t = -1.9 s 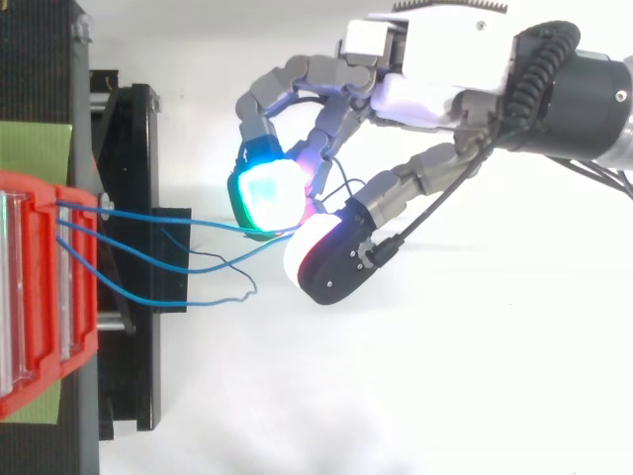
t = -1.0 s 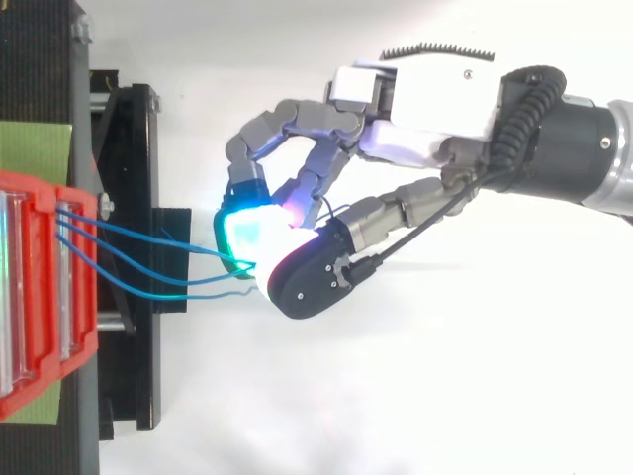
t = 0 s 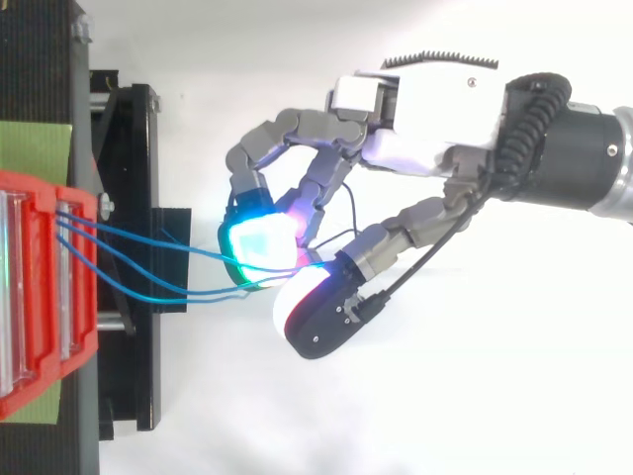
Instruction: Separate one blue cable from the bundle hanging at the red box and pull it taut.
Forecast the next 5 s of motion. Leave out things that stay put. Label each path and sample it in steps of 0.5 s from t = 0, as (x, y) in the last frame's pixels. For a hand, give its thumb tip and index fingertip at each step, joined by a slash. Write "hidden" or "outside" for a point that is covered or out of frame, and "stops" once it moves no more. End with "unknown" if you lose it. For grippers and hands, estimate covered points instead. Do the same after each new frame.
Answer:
blue cable: (216, 255) (217, 249) (217, 244) (218, 238) (218, 232) (218, 227) (224, 241) (222, 242) (220, 234) (218, 224) (217, 214)
blue cable: (200, 292) (201, 287) (202, 281) (201, 278) (200, 275) (200, 272) (203, 276) (204, 280) stops
robot hand: (290, 332)/(255, 278) (292, 326)/(259, 272) (294, 320)/(262, 266) (291, 311)/(264, 262) (287, 301)/(266, 258) (283, 292)/(267, 254) (290, 302)/(267, 255) (296, 310)/(268, 257) (289, 298)/(266, 255) (280, 284)/(264, 251) (275, 276)/(264, 250)

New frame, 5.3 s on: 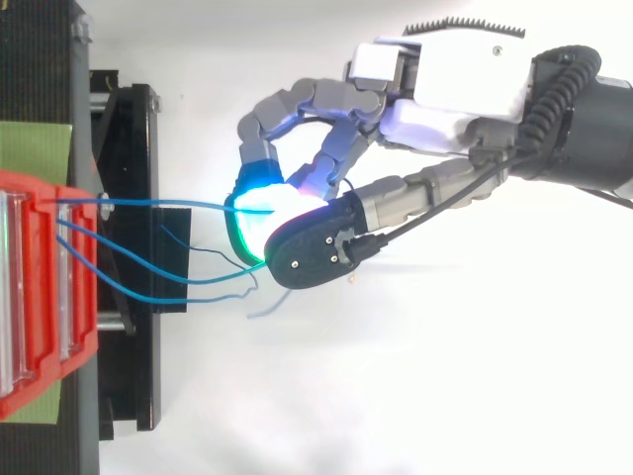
blue cable: (216, 206) (217, 208) (214, 204) (217, 208) (214, 204) (214, 207) (215, 216) (218, 225) (218, 219) (219, 215) (229, 220)
robot hand: (271, 265)/(261, 252) (276, 267)/(262, 252) (268, 255)/(261, 251) (273, 260)/(262, 252) (265, 247)/(261, 252) (272, 238)/(260, 254) (270, 236)/(260, 255) (262, 238)/(259, 255) (264, 248)/(259, 256) (267, 256)/(261, 257) (279, 257)/(270, 253)

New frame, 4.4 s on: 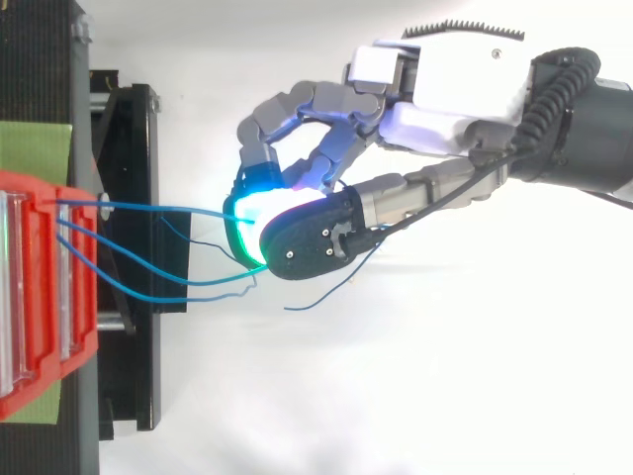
blue cable: (218, 214) (227, 219) (236, 224) (245, 229) (248, 233) (251, 237) (251, 238) stops
blue cable: (200, 283) (192, 288) (184, 292) (176, 297) (180, 295) (183, 292) (190, 289) stops
robot hand: (265, 256)/(259, 257) (277, 257)/(268, 253) (288, 257)/(278, 249) (300, 257)/(287, 245) (301, 265)/(287, 249) (302, 273)/(287, 252) stops

